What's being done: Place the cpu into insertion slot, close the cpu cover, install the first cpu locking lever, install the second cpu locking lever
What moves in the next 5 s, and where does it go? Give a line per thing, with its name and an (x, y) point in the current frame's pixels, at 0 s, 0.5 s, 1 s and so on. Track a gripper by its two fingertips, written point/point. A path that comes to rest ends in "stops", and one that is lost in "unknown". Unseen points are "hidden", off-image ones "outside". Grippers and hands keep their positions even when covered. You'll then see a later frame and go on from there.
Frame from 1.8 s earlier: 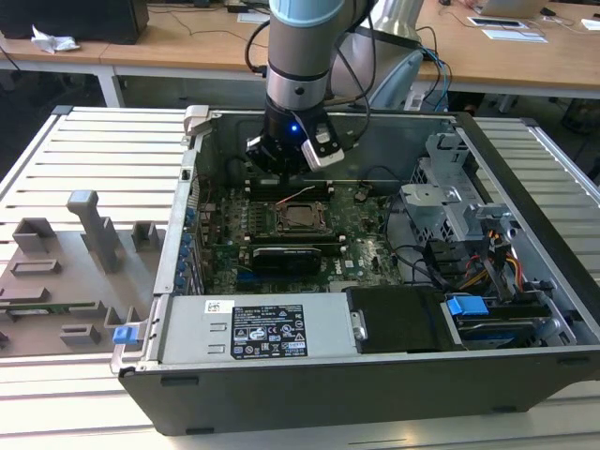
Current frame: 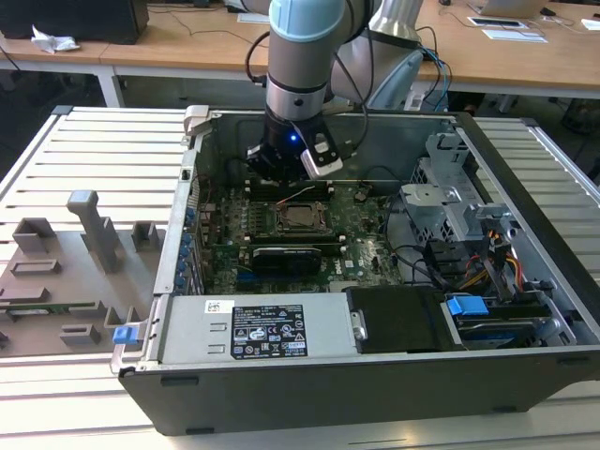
gripper: (283, 195)/(282, 195) (283, 197)/(282, 197) (283, 198)/(282, 198) (284, 199)/(284, 199) (292, 198)/(292, 198) (302, 199)/(302, 199) (305, 199)/(305, 199) stops

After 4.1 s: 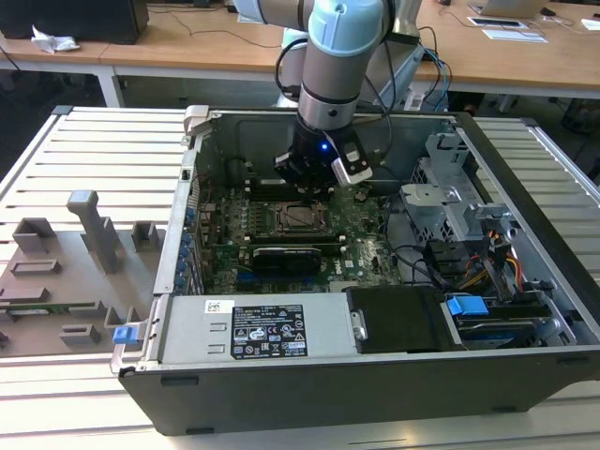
gripper: (306, 202)/(306, 202) (307, 201)/(306, 201) (306, 203)/(306, 202) (306, 203)/(306, 203) (306, 199)/(306, 199) (292, 199)/(291, 199) (288, 197)/(287, 197) (288, 196)/(287, 196) (293, 196)/(293, 196) (302, 196)/(302, 196) (308, 196)/(308, 196)

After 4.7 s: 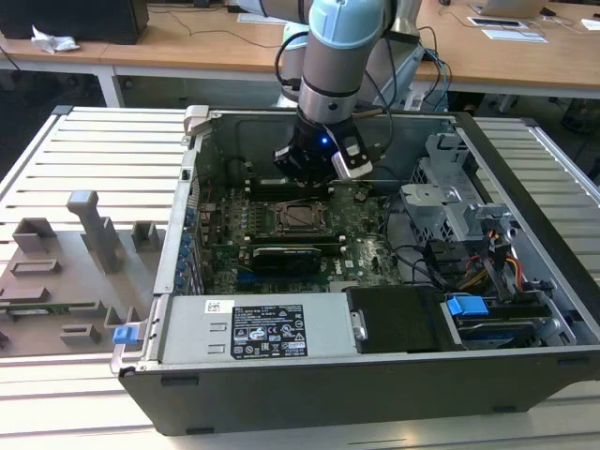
gripper: (307, 196)/(307, 196) (308, 196)/(307, 196) (308, 197)/(308, 197) (309, 198)/(309, 198) (310, 201)/(310, 201) (311, 203)/(310, 203) (311, 202)/(311, 202) (306, 201)/(305, 201) (297, 202)/(297, 202) (293, 204)/(292, 204) (290, 205)/(290, 205)

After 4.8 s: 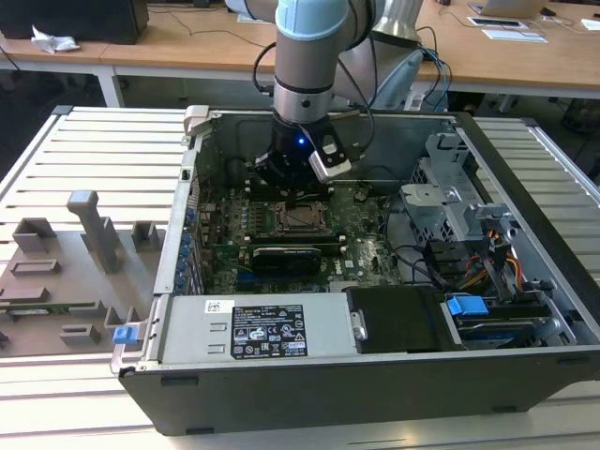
gripper: (291, 206)/(291, 206) (289, 203)/(289, 203) (285, 202)/(285, 202) (284, 200)/(284, 200) (283, 197)/(283, 197) (287, 198)/(286, 198) (296, 199)/(295, 199) (301, 199)/(301, 199) (305, 200)/(305, 200) stops

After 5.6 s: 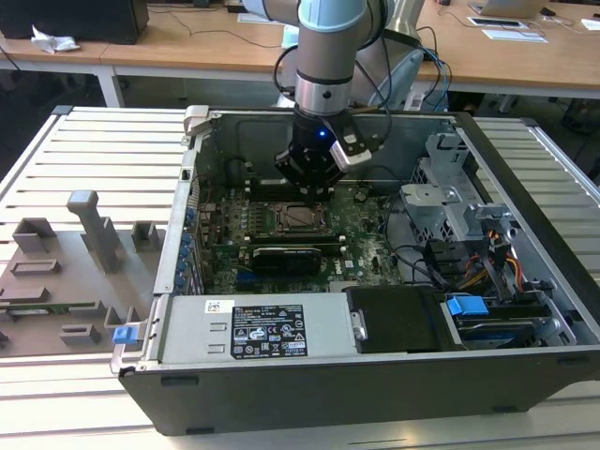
gripper: (310, 204)/(310, 204) (310, 205)/(310, 205) (310, 202)/(310, 202) (310, 199)/(309, 199) (310, 203)/(310, 203) (311, 206)/(311, 206) (312, 205)/(312, 205) (313, 208)/(313, 208) (315, 190)/(315, 190) stops

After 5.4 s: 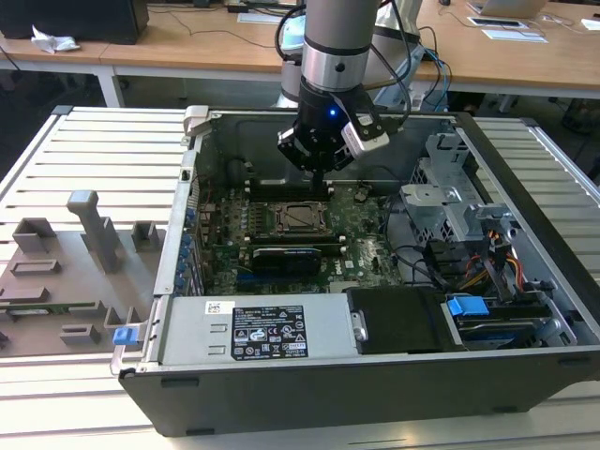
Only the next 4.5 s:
gripper: (316, 188)/(315, 188) (316, 190)/(316, 190) (317, 199)/(317, 199) (317, 211)/(316, 211) (312, 216)/(311, 216) (303, 223)/(302, 223) (287, 230)/(287, 230) (284, 233)/(283, 233) (280, 233)/(280, 233) (275, 232)/(275, 232)

